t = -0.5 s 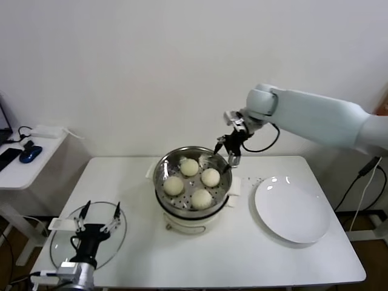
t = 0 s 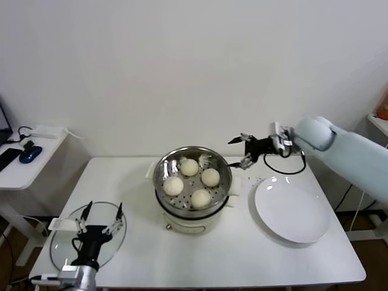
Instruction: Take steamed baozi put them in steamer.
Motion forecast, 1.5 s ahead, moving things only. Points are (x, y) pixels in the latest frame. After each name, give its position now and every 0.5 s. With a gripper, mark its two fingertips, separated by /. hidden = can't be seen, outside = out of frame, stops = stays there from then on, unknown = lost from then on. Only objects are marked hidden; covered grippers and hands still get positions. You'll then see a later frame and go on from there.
robot's left gripper: (91, 199)/(120, 200) (87, 201)/(117, 202) (85, 202)/(115, 202) (81, 202)/(111, 202)
robot's right gripper: (228, 144)/(227, 166) (242, 135)/(230, 155) (270, 155)/(250, 167) (275, 182)/(252, 189)

